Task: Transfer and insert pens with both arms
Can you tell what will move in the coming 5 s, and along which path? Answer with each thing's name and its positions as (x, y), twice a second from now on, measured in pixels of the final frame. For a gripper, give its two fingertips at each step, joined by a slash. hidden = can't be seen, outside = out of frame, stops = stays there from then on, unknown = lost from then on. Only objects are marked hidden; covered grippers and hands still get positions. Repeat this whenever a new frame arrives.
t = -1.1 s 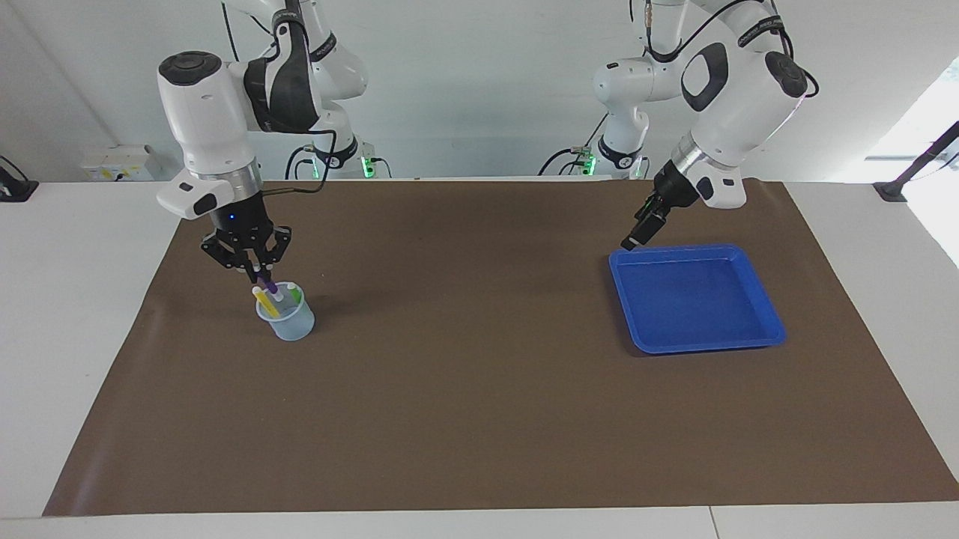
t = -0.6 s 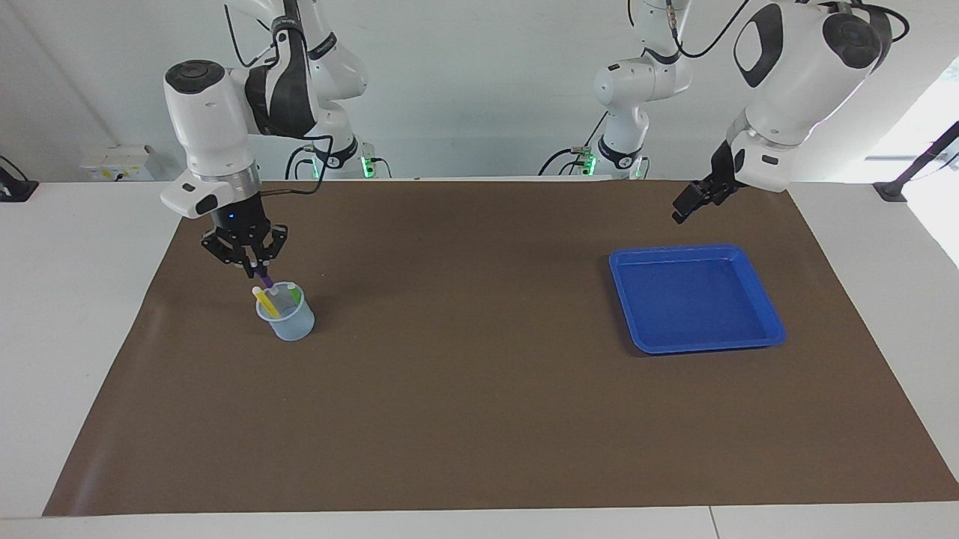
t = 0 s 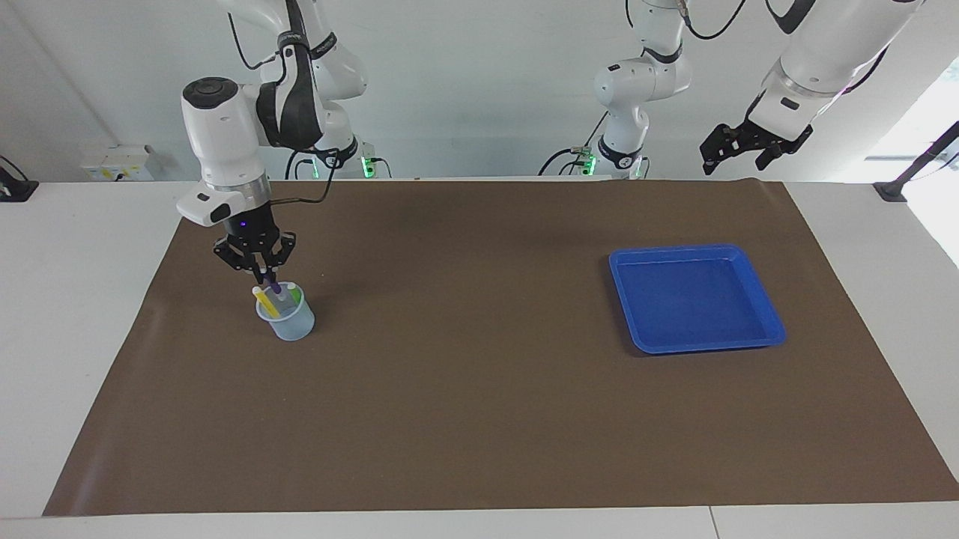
purple pen: (276, 287) (282, 292) (286, 297) (288, 302) (288, 306) stops
green pen: (297, 304) (297, 304) (298, 303) (291, 305) (277, 309) stops
robot's left gripper: (710, 170)/(758, 165) (718, 173)/(766, 170) (712, 174)/(762, 171) (704, 193)/(753, 190) (709, 186)/(759, 184) stops
robot's right gripper: (262, 282)/(272, 281) (269, 286)/(278, 285) (272, 288)/(282, 287) (276, 295)/(286, 294) (276, 295)/(286, 294) (260, 296)/(294, 294) (234, 283)/(285, 280) (204, 243)/(260, 243) (197, 219)/(253, 224) (190, 214)/(242, 219) (192, 215)/(245, 220)

